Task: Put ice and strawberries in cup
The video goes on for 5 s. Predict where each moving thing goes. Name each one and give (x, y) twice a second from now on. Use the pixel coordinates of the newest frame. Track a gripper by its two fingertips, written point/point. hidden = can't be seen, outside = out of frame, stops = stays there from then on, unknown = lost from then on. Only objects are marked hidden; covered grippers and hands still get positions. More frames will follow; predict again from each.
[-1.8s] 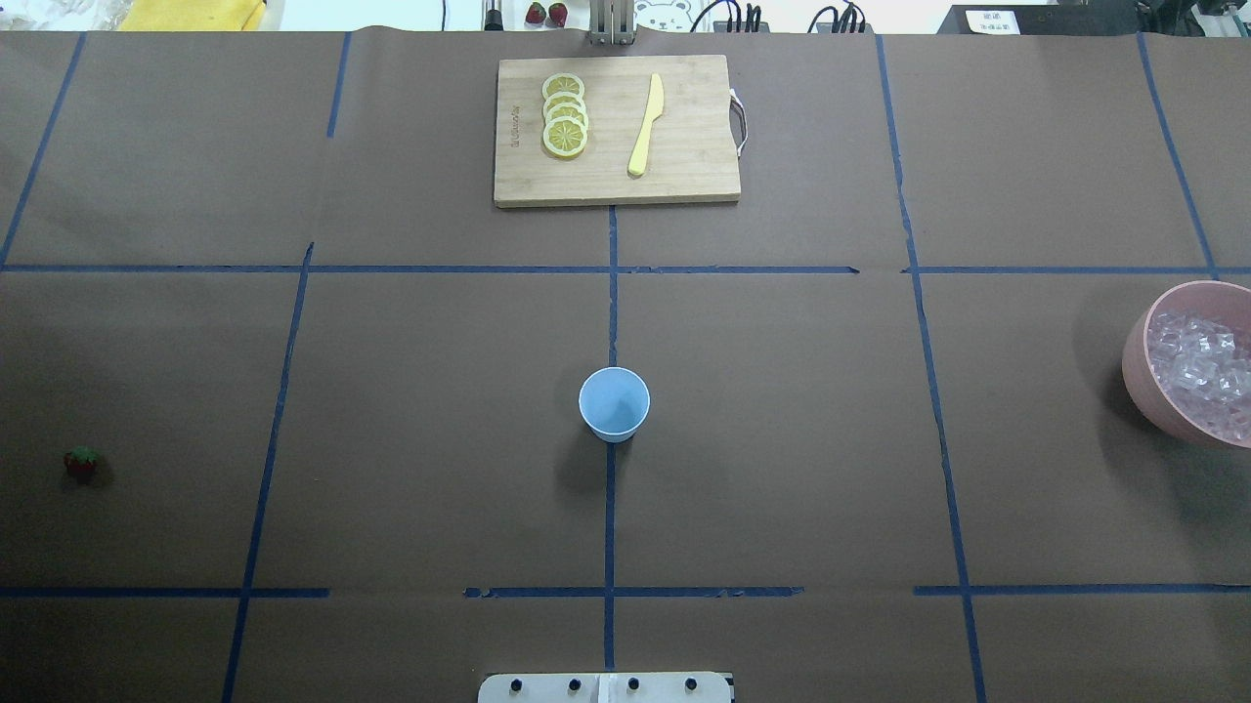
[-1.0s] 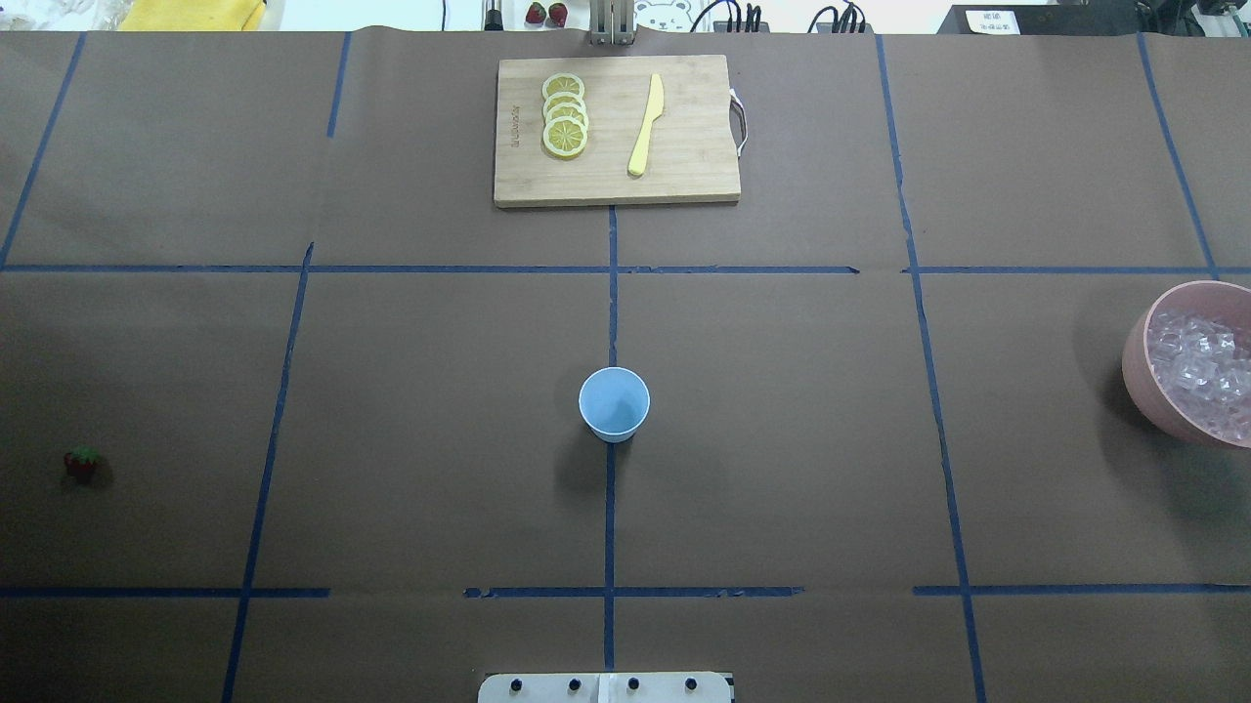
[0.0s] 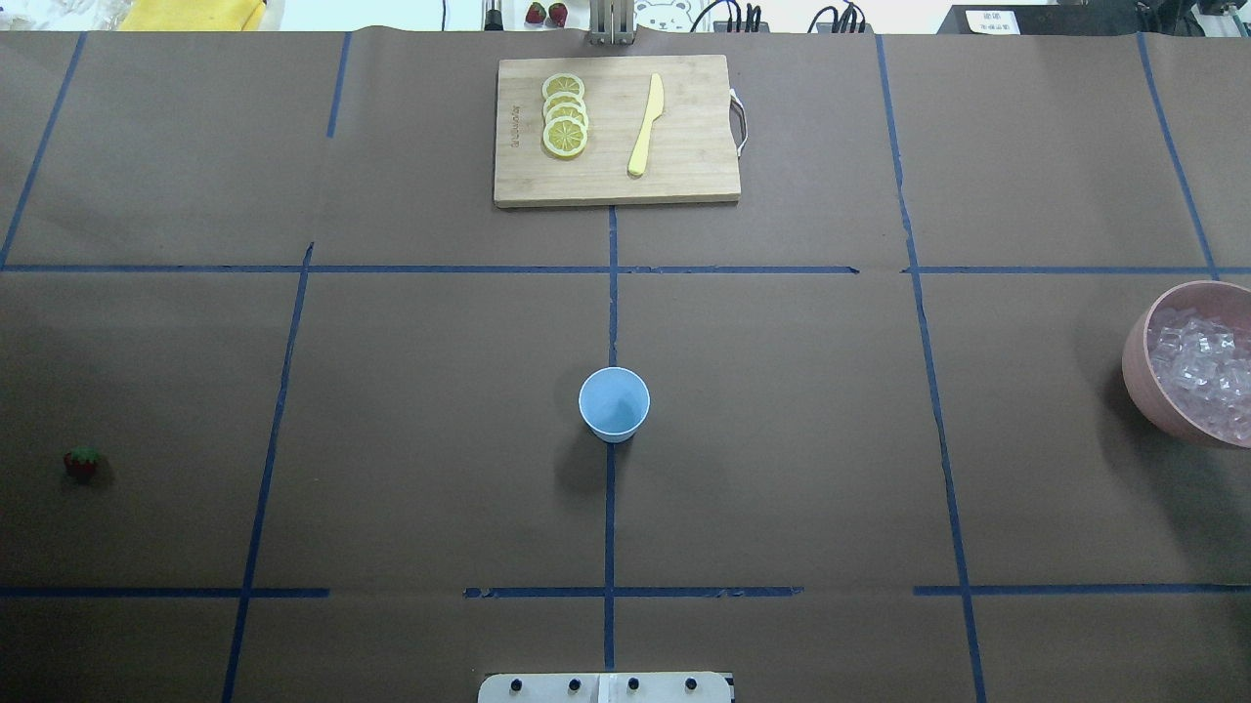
clear ice cube: (1216, 338) (1216, 338) (1216, 338) (1216, 338) (1216, 338) (1217, 338) (1218, 338) (1215, 295) (1118, 272) (943, 289) (846, 316)
robot's right gripper: outside (1217, 324)/outside (1192, 333)/outside (1182, 338)/(1246, 323) (1179, 343)/(1236, 330) (1193, 347)/(1215, 341) (1208, 337)/(1227, 333) (1222, 286)/(1243, 283) (1135, 254)/(1157, 253) (887, 292)/(910, 294) (713, 343)/(738, 346)

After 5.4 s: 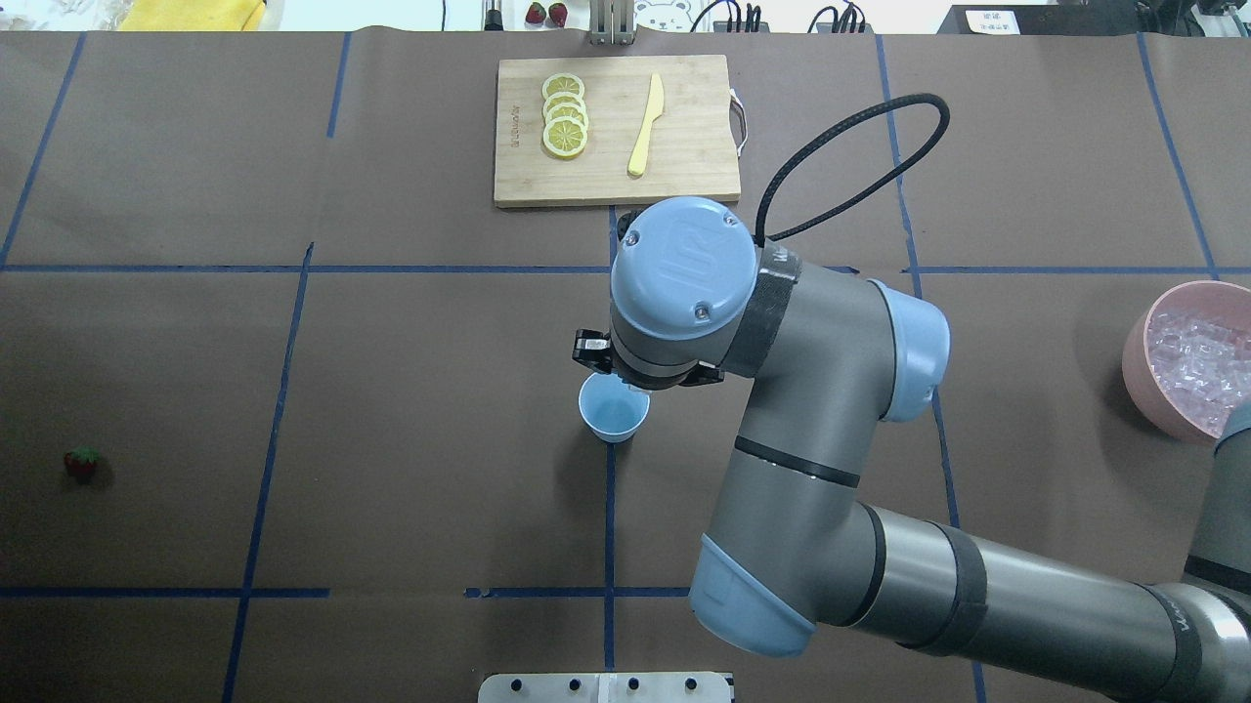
robot's right gripper: (630, 374)/(655, 377) (611, 379)/(635, 383) (605, 378)/(639, 383) (582, 371)/(662, 381) (665, 321)/(746, 322) (844, 276)/(921, 258) (1051, 302)/(1114, 273) (1183, 337)/(1238, 296) (1197, 351)/(1242, 304) (1189, 374)/(1228, 327) (1187, 394)/(1224, 348)

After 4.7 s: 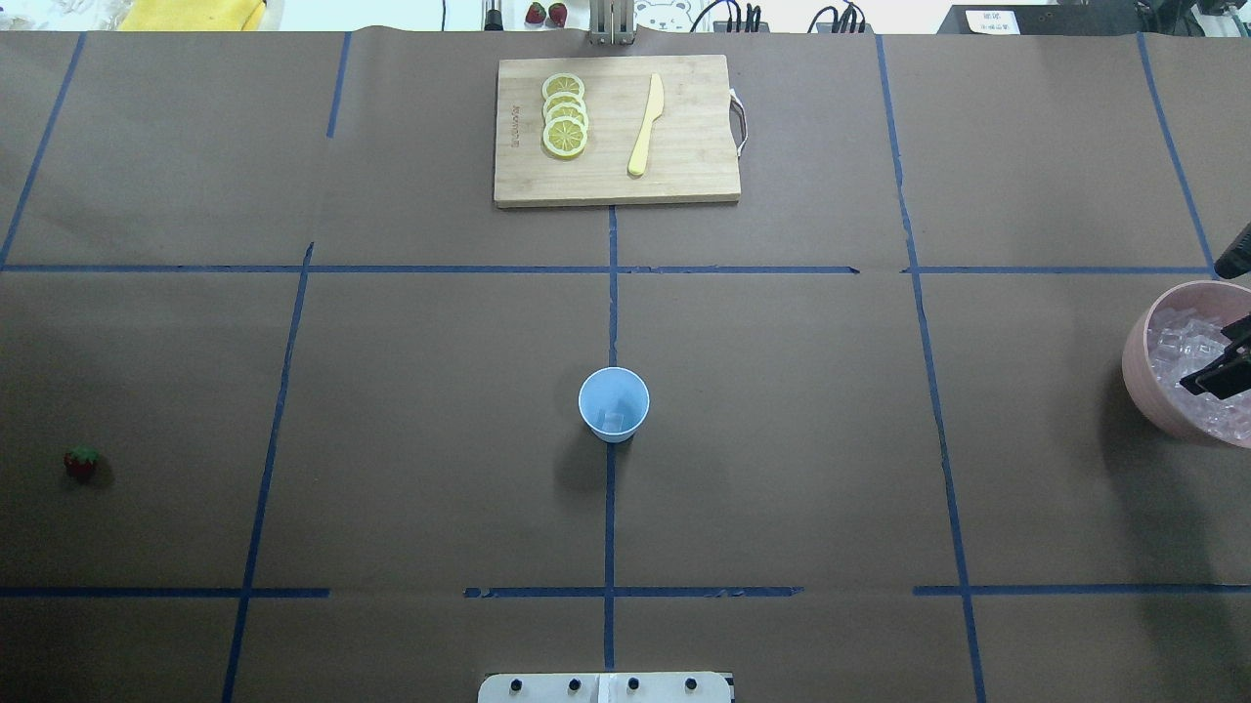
clear ice cube: (1200, 371) (1200, 371) (1200, 371) (1198, 367) (1224, 323) (1076, 292) (878, 279) hidden hidden hidden (622, 414)
robot's right gripper: (1186, 386)/(1223, 339) (1190, 395)/(1225, 352) (1194, 390)/(1215, 365) (1197, 383)/(1207, 370) (1231, 345)/(1245, 336) (1096, 296)/(1115, 294) (836, 323)/(857, 325) (633, 378)/(654, 381) (600, 410)/(621, 413) (585, 410)/(637, 418) (599, 362)/(683, 371)

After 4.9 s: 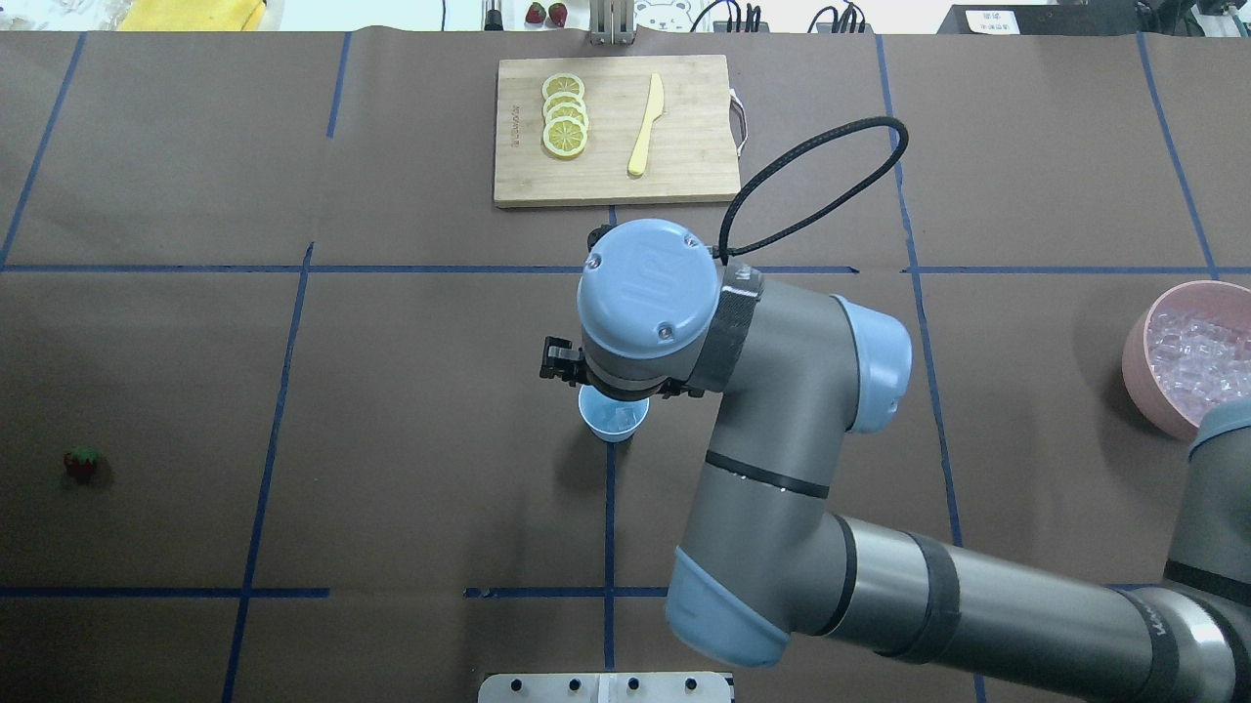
robot's right gripper: (580, 378)/(663, 389) (722, 320)/(806, 317) (983, 307)/(1062, 286) (1207, 335)/outside (1249, 358)/outside (1234, 364)/outside (1217, 381)/outside (1212, 387)/outside (1208, 391)/outside (1211, 395)/outside (1214, 396)/outside

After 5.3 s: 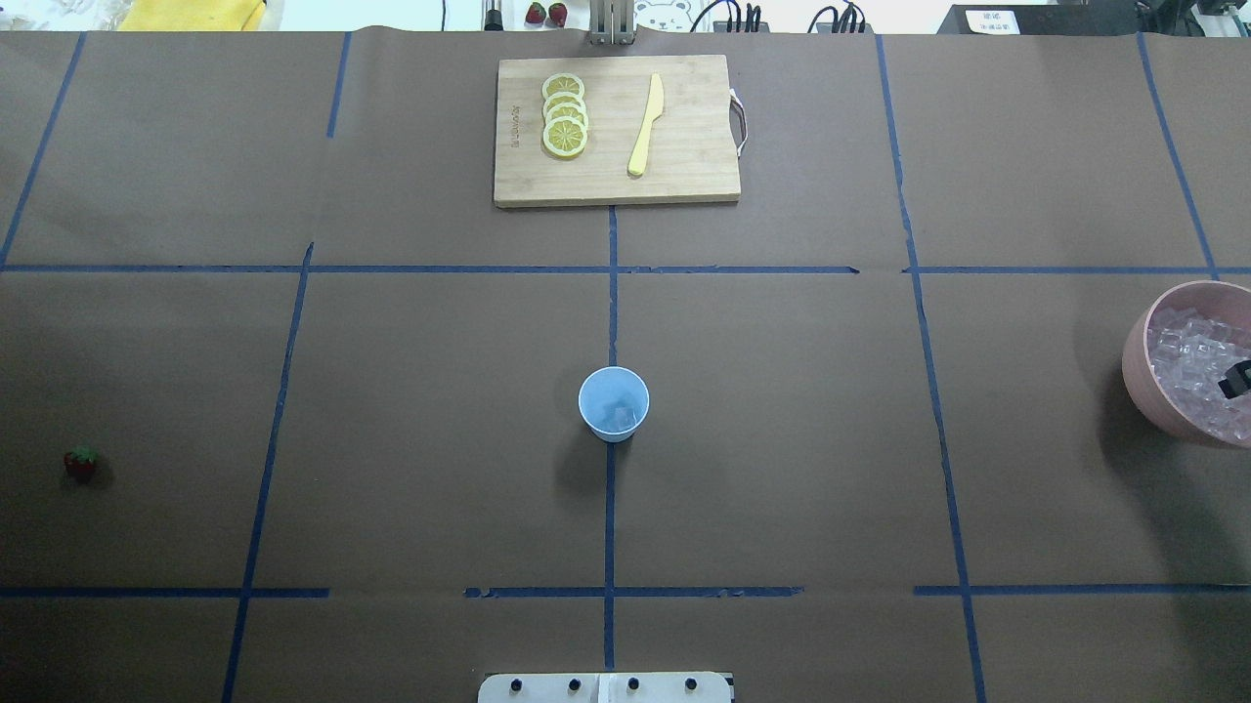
clear ice cube: (1226, 383) (1219, 370) (1179, 308) (1057, 272) (876, 282) (727, 328) hidden hidden hidden (602, 410) (602, 410)
robot's right gripper: (1223, 391)/(1246, 385) (1214, 376)/(1235, 370) (1175, 315)/(1198, 309) (1066, 273)/(1089, 268) (857, 315)/(882, 313) (694, 367)/(719, 367) (604, 388)/(628, 389) (590, 397)/(624, 398) (571, 388)/(653, 390) (656, 312)/(739, 314) (882, 243)/(960, 227)

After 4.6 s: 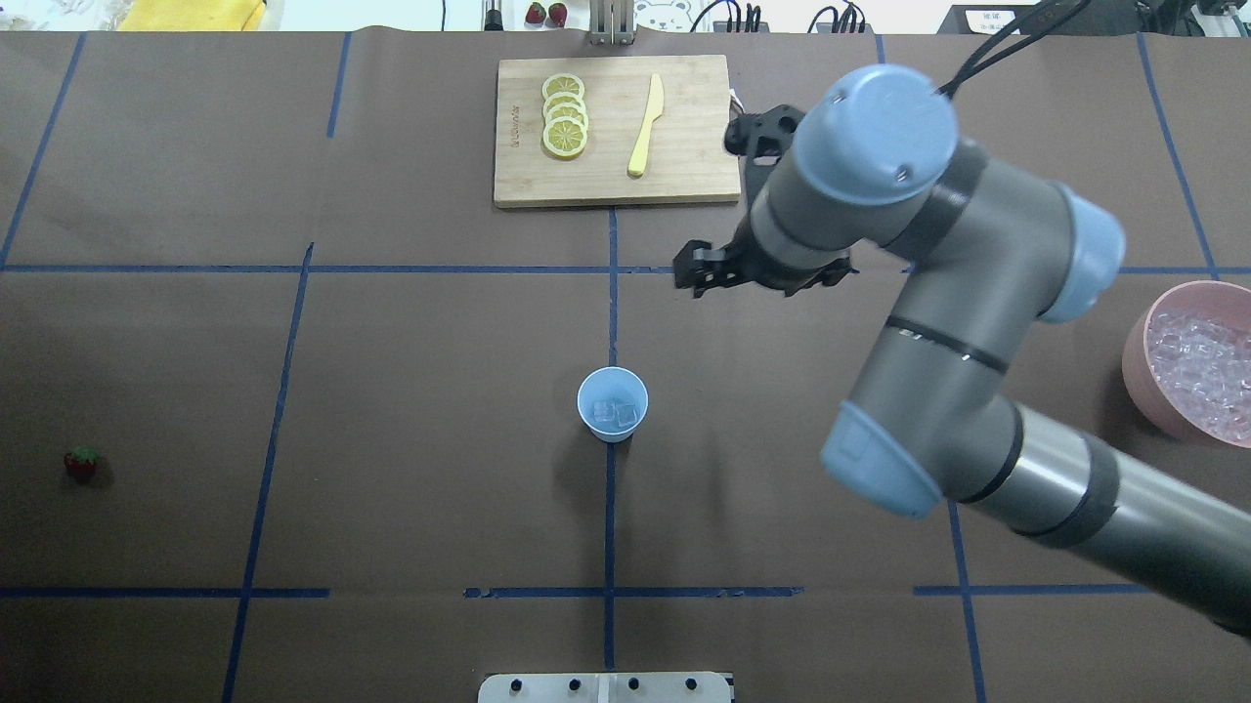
robot's left gripper: outside outside outside outside outside outside/(3, 367) (2, 394)/(74, 407) (22, 418)/(93, 431) (37, 439)/(107, 452) (55, 450)/(121, 462) (85, 454)/(108, 459)
robot's right gripper: (692, 294)/(774, 293) (939, 236)/(1016, 217) outside outside outside stops

